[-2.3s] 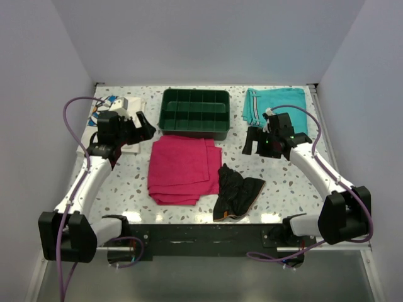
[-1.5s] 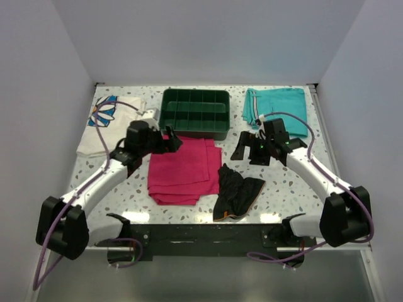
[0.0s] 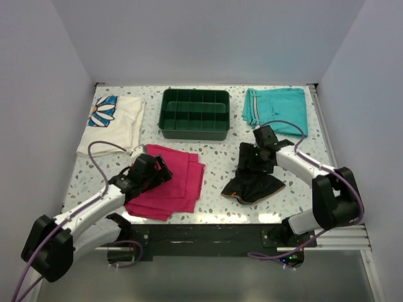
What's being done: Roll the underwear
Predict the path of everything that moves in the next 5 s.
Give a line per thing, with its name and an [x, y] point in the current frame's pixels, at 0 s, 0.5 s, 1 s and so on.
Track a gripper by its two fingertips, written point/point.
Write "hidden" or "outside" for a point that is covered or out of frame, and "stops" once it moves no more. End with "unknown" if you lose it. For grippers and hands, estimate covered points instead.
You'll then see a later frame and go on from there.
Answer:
folded pink cloth: [165, 182] [162, 182] [159, 182] [156, 182] [154, 182] [151, 182] [148, 182] [145, 182] [142, 182] [139, 182] [137, 181]
white daisy-print shirt: [112, 126] [112, 125] [112, 124] [113, 123] [113, 122] [113, 121] [113, 119] [114, 118] [114, 117] stops
robot's left gripper: [154, 183]/[171, 174] [155, 160]/[175, 152] [114, 138]/[131, 125] [114, 137]/[129, 125] [117, 127]/[132, 116] [120, 122]/[135, 112] [162, 146]/[179, 142] [165, 170]/[182, 162] [149, 167]/[161, 154] [140, 179]/[154, 164] [136, 191]/[148, 173]
robot's right gripper: [238, 169]/[257, 172] [238, 160]/[258, 163] [236, 163]/[255, 165] [235, 165]/[254, 166] [234, 168]/[253, 170] [234, 168]/[253, 169] [233, 168]/[251, 169] stops

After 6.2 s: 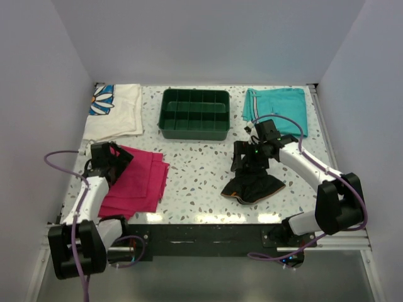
black striped underwear: [253, 182] [253, 182] [253, 182] [253, 182] [253, 182] [253, 182] [253, 182] [253, 182] [253, 182] [247, 180] [238, 149]
folded pink cloth: [130, 181] [126, 181] [123, 181] [119, 181] [116, 181] [112, 181] [109, 181] stops
robot's left gripper: [119, 173]/[131, 157] [110, 172]/[123, 155] [99, 174]/[110, 156] [103, 154]/[118, 139] [180, 149]/[200, 150] [206, 180]/[220, 186] [218, 189]/[229, 195] [223, 190]/[227, 192] [223, 192]/[223, 192] [218, 188]/[218, 188] [205, 144]/[205, 144]
robot's right gripper: [232, 169]/[249, 170] [232, 168]/[250, 168] [233, 169]/[252, 169] [238, 162]/[258, 163] [249, 178]/[266, 183] [262, 181]/[278, 192] [271, 176]/[286, 189] [279, 174]/[292, 188] [278, 181]/[283, 186] [277, 183]/[277, 183] [273, 146]/[273, 146]

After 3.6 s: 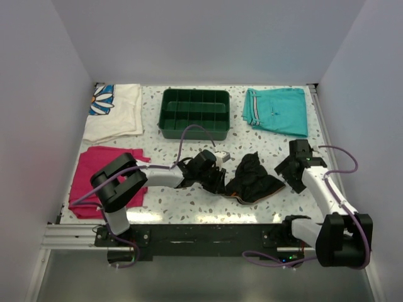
black striped underwear: [253, 182] [253, 182] [246, 178] [236, 146] [222, 158] [198, 155] [208, 174] [213, 183] [212, 184] [204, 187] [192, 189]
robot's left gripper: [223, 191]/[226, 192] [223, 192]/[223, 192] [216, 186]/[216, 186] [203, 138]/[203, 138] [193, 139]/[193, 139] [176, 136]/[176, 136] [199, 189]/[202, 190] [213, 159]/[229, 168] [240, 170]/[249, 181] [234, 170]/[245, 177] [195, 165]/[211, 167]
robot's right gripper: [280, 174]/[293, 188] [278, 183]/[282, 187] [276, 181]/[276, 181] [274, 142]/[274, 142] [265, 140]/[265, 140] [231, 140]/[231, 140] [246, 160]/[248, 161] [254, 163]/[270, 169] [277, 172]/[290, 184] [270, 168]/[283, 179] [246, 178]/[260, 183]

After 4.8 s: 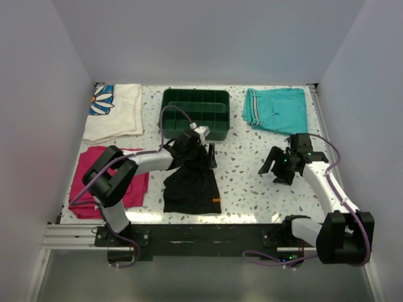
black striped underwear: [193, 189] [192, 189] [191, 187] [191, 187] [197, 175] [205, 161] [209, 159] [206, 179] stops
robot's left gripper: [201, 162]/[216, 165] [184, 157]/[203, 159] [190, 148]/[208, 152] [190, 147]/[205, 153] [196, 150]/[200, 152] [198, 143]/[198, 143] [189, 133]/[189, 133] [191, 157]/[191, 157] [178, 160]/[178, 160] [168, 143]/[188, 143] [175, 161]/[192, 163]
robot's right gripper: [259, 172]/[272, 180] [230, 191]/[241, 194] [216, 208]/[227, 212] [212, 211]/[219, 213] [218, 210]/[218, 210] [231, 183]/[231, 183] [237, 160]/[237, 160] [237, 167]/[237, 167] [245, 165]/[245, 165] [245, 155]/[259, 152] [227, 169]/[237, 169]

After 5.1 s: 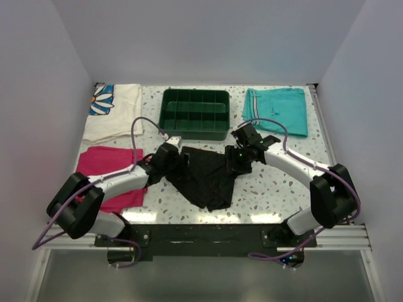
black striped underwear: [205, 177] [205, 177] [203, 177] [194, 180] [194, 181] [195, 181] [198, 181] [201, 178] stops
robot's left gripper: [174, 171]/[191, 172] [182, 171]/[197, 171] [170, 180]/[186, 176] [160, 185]/[177, 179] [178, 149]/[197, 147] [178, 152]/[196, 151] [174, 158]/[192, 156] [175, 157]/[193, 154] [174, 156]/[191, 155] [171, 152]/[189, 151] [170, 151]/[189, 150]
robot's right gripper: [224, 174]/[234, 175] [223, 175]/[233, 175] [219, 174]/[229, 175] [227, 177]/[238, 177] [230, 162]/[239, 165] [231, 165]/[236, 167] [241, 165]/[241, 165] [254, 158]/[256, 158] [231, 163]/[238, 162] [215, 182]/[223, 181] [219, 181]/[223, 180]

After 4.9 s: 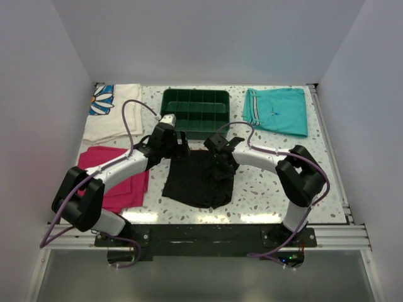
black striped underwear: [202, 177] [202, 177] [202, 177] [202, 177] [207, 179] [214, 182] stops
robot's left gripper: [170, 151]/[189, 150] [171, 151]/[189, 150] [171, 153]/[190, 151] [171, 153]/[190, 151] [172, 154]/[190, 153] [172, 156]/[190, 154] [177, 157]/[192, 157] [178, 155]/[187, 154] [178, 156]/[189, 155] [179, 154]/[187, 153] [183, 155]/[185, 155]
robot's right gripper: [218, 181]/[223, 181] [224, 179]/[224, 179] [221, 181]/[230, 180] [221, 181]/[224, 181] [234, 183]/[234, 183] [251, 189]/[260, 190] [247, 158]/[260, 163] [242, 154]/[252, 157] [243, 152]/[252, 155] [244, 152]/[251, 154] [246, 154]/[248, 155]

